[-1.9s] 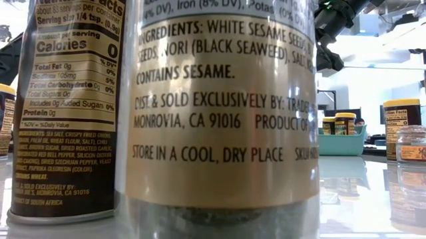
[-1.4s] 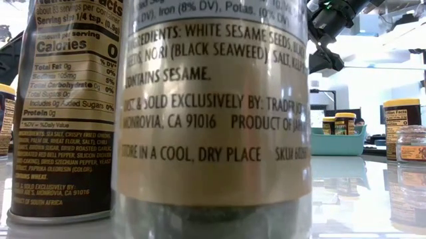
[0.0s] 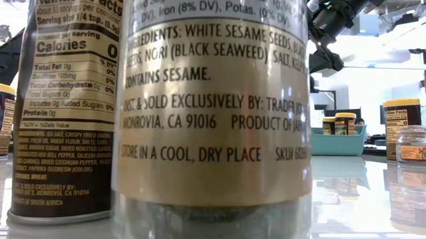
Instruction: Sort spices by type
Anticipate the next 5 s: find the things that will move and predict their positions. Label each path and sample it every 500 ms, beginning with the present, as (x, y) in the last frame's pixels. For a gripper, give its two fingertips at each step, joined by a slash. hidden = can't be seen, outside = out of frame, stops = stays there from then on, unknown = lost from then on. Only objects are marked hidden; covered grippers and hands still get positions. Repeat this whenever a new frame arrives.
robot's left gripper: (207, 105)/(203, 104) (160, 78)/(163, 77) (135, 92)/(141, 91) (119, 115)/(127, 114) (120, 131)/(130, 131) (124, 130)/(135, 131) (126, 130)/(136, 131) (124, 129)/(138, 130) (127, 102)/(141, 101) (155, 67)/(163, 60) (145, 37)/(151, 26)
robot's right gripper: (277, 62)/(293, 80) (277, 62)/(293, 80) (277, 62)/(293, 80) (277, 63)/(293, 81) (278, 62)/(294, 80) (278, 62)/(294, 80) (278, 62)/(294, 80) (278, 62)/(294, 80) (279, 62)/(296, 79) (331, 62)/(354, 69) (388, 88)/(417, 88)

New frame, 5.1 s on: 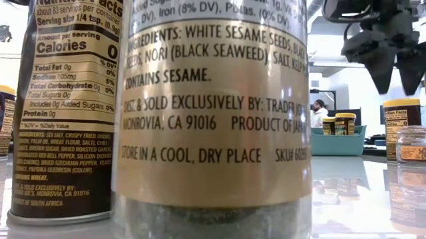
brown spice canister with yellow lid: (403, 130) (403, 130) (401, 125) (330, 87) (315, 115) (312, 129) stops
robot's left gripper: (145, 37)/(151, 26) (146, 39)/(151, 27) (145, 41)/(150, 29) (145, 41)/(150, 29) (145, 41)/(150, 29) (145, 42)/(150, 29) (142, 49)/(147, 37) stops
robot's right gripper: (386, 94)/(415, 95) (387, 112)/(419, 110) (386, 105)/(410, 105) (321, 68)/(336, 73) (305, 103)/(315, 105) (308, 115)/(319, 115) (307, 119)/(317, 118) (306, 118)/(317, 118) (306, 118)/(317, 118) (306, 118)/(319, 118) (303, 104)/(318, 104)

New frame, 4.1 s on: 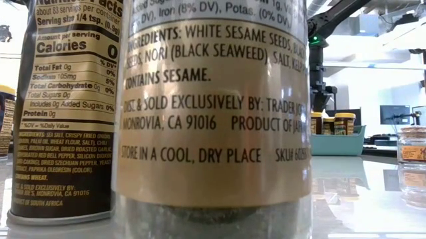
robot's left gripper: (141, 49)/(147, 37) (141, 49)/(147, 37) (141, 49)/(147, 37) (141, 49)/(147, 37) (140, 51)/(146, 39) (140, 53)/(144, 39) (138, 59)/(144, 38) (153, 40)/(158, 11) outside outside (150, 15)/outside
robot's right gripper: (307, 118)/(317, 118) (305, 118)/(319, 118) (301, 95)/(316, 96) (287, 61)/(302, 68) (289, 52)/(307, 64) (302, 44)/(324, 57) (330, 36)/(354, 47) (347, 26)/(368, 40) (376, 16)/(387, 33) (398, 16)/(402, 34) (398, 17)/(402, 34)

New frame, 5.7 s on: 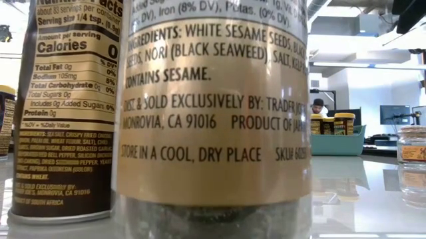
robot's left gripper: (136, 22)/outside (111, 23)/outside (179, 36)/(175, 25) (229, 75)/(231, 71) (236, 109)/(237, 108) (237, 105)/(240, 103) (233, 96)/(237, 92) (202, 68)/(206, 59) (156, 62)/(160, 47) (148, 61)/(152, 45) (146, 65)/(151, 52)
robot's right gripper: (398, 17)/(401, 34) (398, 17)/(401, 34) (383, 20)/(392, 36) (347, 31)/(372, 44) (319, 37)/(348, 50) (314, 39)/(344, 52) (308, 48)/(337, 58) (262, 79)/(286, 86) (230, 73)/(245, 90) (236, 74)/(239, 82) (238, 100)/(235, 104)

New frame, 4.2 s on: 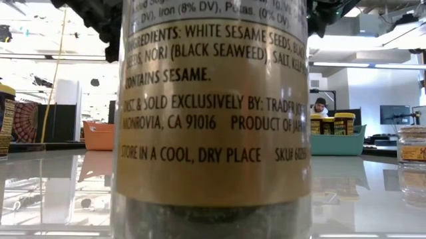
robot's left gripper: (148, 59)/(152, 43) (147, 64)/(152, 51) (146, 65)/(151, 52) (144, 66)/(150, 54) (144, 66)/(150, 54) (144, 66)/(149, 56) stops
robot's right gripper: (230, 64)/(241, 80) (238, 86)/(236, 92) (239, 106)/(235, 109) (241, 120)/(239, 122) (248, 95)/(251, 98) (297, 83)/(304, 86) (293, 112)/(299, 113) (292, 120)/(298, 120) (290, 116)/(297, 116) (292, 85)/(302, 88) (309, 69)/(324, 75)

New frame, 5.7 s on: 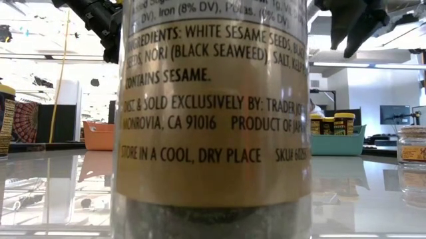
glass furikake jar with tan label: (213, 119) (213, 119) (213, 119) (213, 119) (213, 119) (213, 119) (213, 119) (213, 119) (213, 119) (213, 119) (204, 119)
robot's left gripper: (146, 65)/(153, 55) (145, 65)/(153, 53) (145, 65)/(153, 52) (143, 66)/(149, 56) (133, 73)/(136, 65) stops
robot's right gripper: (335, 51)/(349, 58) (354, 38)/(359, 49) outside/(321, 2) outside outside outside outside outside outside/(207, 4) outside/(212, 16) outside/(199, 30)

